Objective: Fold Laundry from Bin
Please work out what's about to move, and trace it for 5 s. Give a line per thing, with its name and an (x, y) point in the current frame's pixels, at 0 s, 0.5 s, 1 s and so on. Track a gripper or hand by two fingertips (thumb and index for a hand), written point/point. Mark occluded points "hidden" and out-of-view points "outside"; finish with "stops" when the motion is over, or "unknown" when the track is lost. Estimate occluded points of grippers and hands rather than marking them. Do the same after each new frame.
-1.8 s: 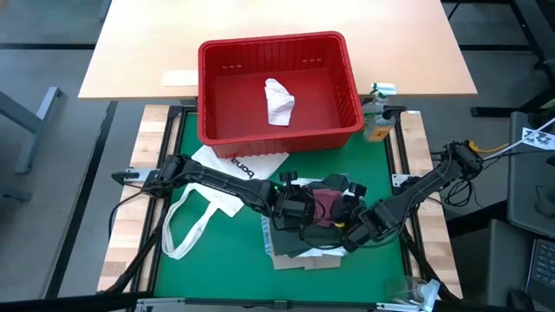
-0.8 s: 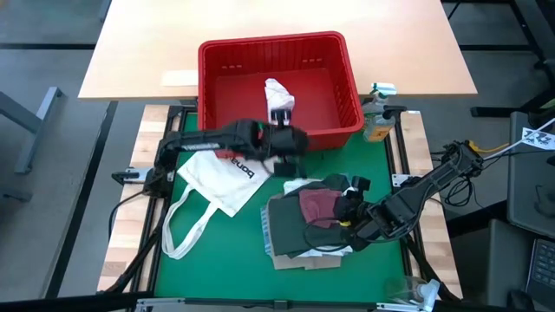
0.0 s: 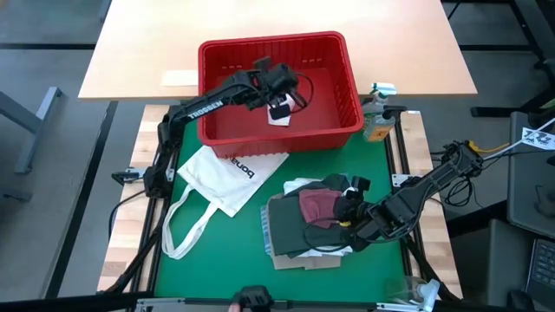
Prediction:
white cloth garment: (279, 102) (279, 102) (279, 102) (282, 100) (286, 95) (287, 101) (290, 96) (296, 86) (307, 103) (315, 127) (316, 135)
human hand: (234, 304)/(252, 302) (235, 287)/(254, 283) (236, 270)/(256, 264) (242, 260)/(262, 255) (247, 254)/(267, 249) (249, 257)/(269, 252) (247, 263)/(269, 257) (242, 268)/(266, 263) outside outside outside
robot's left gripper: (279, 81)/(282, 88) (272, 85)/(279, 93) (269, 96)/(277, 102) (274, 93)/(282, 98) (274, 95)/(282, 99) (279, 102)/(282, 103) (286, 95)/(286, 96) (289, 74)/(289, 75) (302, 92)/(302, 92) (312, 125)/(313, 125) (314, 131)/(314, 132)
robot's right gripper: (336, 210)/(338, 200) (336, 209)/(338, 200) (335, 206)/(337, 197) (334, 203)/(336, 194) (333, 196)/(335, 187) (334, 198)/(336, 189) (337, 199)/(339, 190) (342, 192)/(344, 183) (334, 173)/(335, 163) (319, 158)/(319, 149) (312, 153)/(313, 149)

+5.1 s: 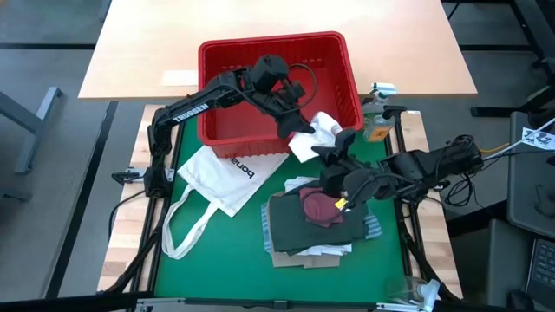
white cloth garment: (317, 137) (329, 141) (340, 140) (342, 137) (341, 137) (341, 137) (340, 136) (337, 135) (337, 133) (338, 131) (341, 129)
robot's left gripper: (314, 130)/(314, 132) (310, 108)/(311, 116) (301, 138)/(301, 147) (302, 152)/(304, 162) (317, 169)/(320, 179) (323, 158)/(327, 167) (325, 154)/(330, 163) (323, 151)/(329, 159) (320, 152)/(327, 160) (315, 144)/(322, 153) (311, 138)/(318, 146)
robot's right gripper: (312, 151)/(312, 150) (337, 122)/(337, 121) (354, 109)/(355, 109) (354, 109)/(354, 109) (353, 108)/(354, 108) (353, 108)/(354, 108) (350, 110)/(351, 109) (350, 107)/(351, 106) (350, 107)/(351, 106) (355, 102)/(356, 101) (356, 102)/(357, 101)

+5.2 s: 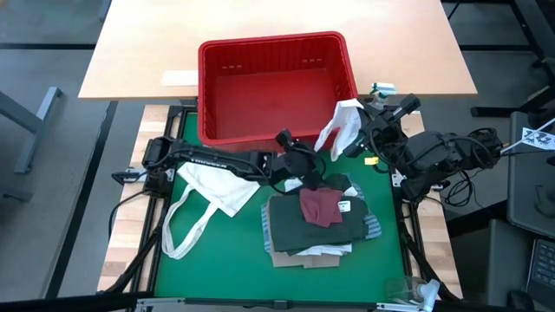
white cloth garment: (343, 128) (343, 135) (343, 172) (325, 236) (312, 265) (309, 247) (309, 229) (310, 224) stops
robot's left gripper: (313, 143)/(319, 152) (314, 147)/(315, 149) (303, 168)/(303, 169) (278, 220)/(278, 220) (263, 261)/(263, 261) (258, 228)/(258, 228) (261, 202)/(261, 202) (263, 198)/(263, 198) stops
robot's right gripper: (356, 102)/(357, 101) (356, 102)/(357, 101) (370, 141)/(371, 140) (374, 224)/(375, 222) (353, 270)/(354, 269) (356, 239)/(356, 239) (349, 219)/(350, 218) (348, 199)/(348, 199) (349, 194)/(350, 194) (348, 198)/(353, 192) (357, 208)/(360, 200)

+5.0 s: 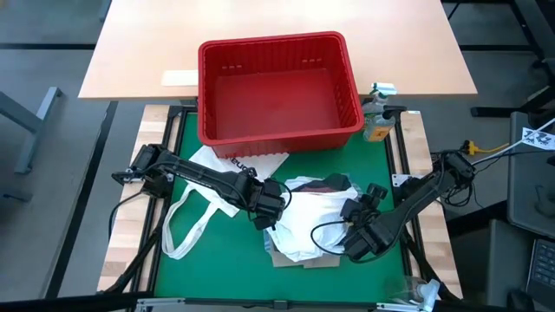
robot's left gripper: (264, 198)/(264, 198) (264, 198)/(264, 198) (264, 198)/(264, 198) (264, 198)/(264, 198) (264, 198)/(264, 198) (264, 198)/(264, 198) (264, 198)/(264, 198) (265, 199)/(265, 199) (264, 198)/(265, 199) (263, 198)/(264, 204) (276, 241)/(276, 247)
robot's right gripper: (357, 208)/(360, 200) (352, 204)/(357, 196) (326, 262)/(325, 252) (324, 268)/(322, 258) (325, 259)/(326, 250) (322, 258)/(323, 248) (319, 260)/(319, 251) (319, 257)/(319, 256) (317, 260)/(317, 260) (311, 245)/(311, 244) (311, 241)/(311, 241)

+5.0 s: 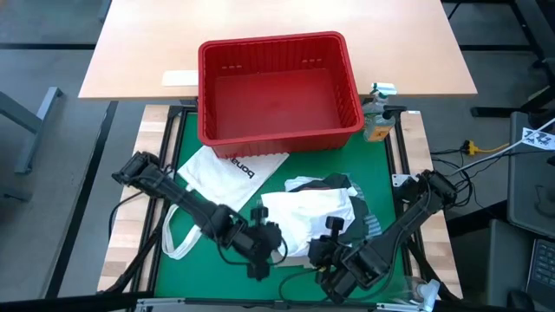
robot's left gripper: (276, 241)/(276, 247) (287, 247)/(288, 254) (292, 255)/(292, 267) (296, 248)/(297, 257) (296, 248)/(296, 248) (294, 227)/(294, 227) (290, 206)/(291, 207) (291, 200)/(292, 201) (291, 200)/(292, 202) (288, 194)/(289, 202) (274, 195)/(276, 202)
robot's right gripper: (311, 241)/(311, 241) (311, 241)/(311, 241) (311, 242)/(311, 242) (311, 242)/(311, 242) (313, 240)/(313, 239) (314, 210)/(314, 210) (315, 199)/(315, 198) (317, 192)/(317, 192) (317, 192)/(317, 192) (317, 194)/(318, 190) (316, 198)/(320, 189)

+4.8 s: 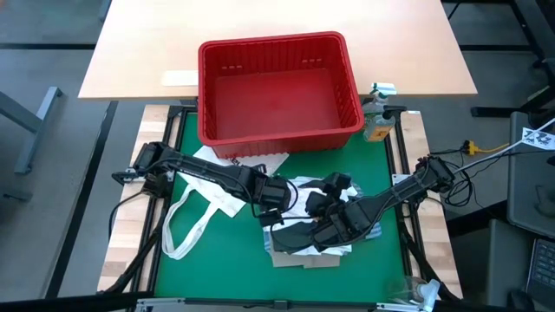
robot's left gripper: (272, 192)/(274, 199) (280, 194)/(282, 201) (274, 191)/(276, 198) (260, 190)/(262, 197) (246, 195)/(248, 203) (258, 190)/(262, 196) (261, 192)/(266, 198) (266, 195)/(271, 201) (270, 205)/(273, 211) (260, 191)/(264, 196) (265, 192)/(267, 196)
robot's right gripper: (315, 196)/(319, 187) (320, 205)/(323, 196) (332, 214)/(334, 205) (334, 213)/(337, 204) (338, 219)/(340, 209) stops

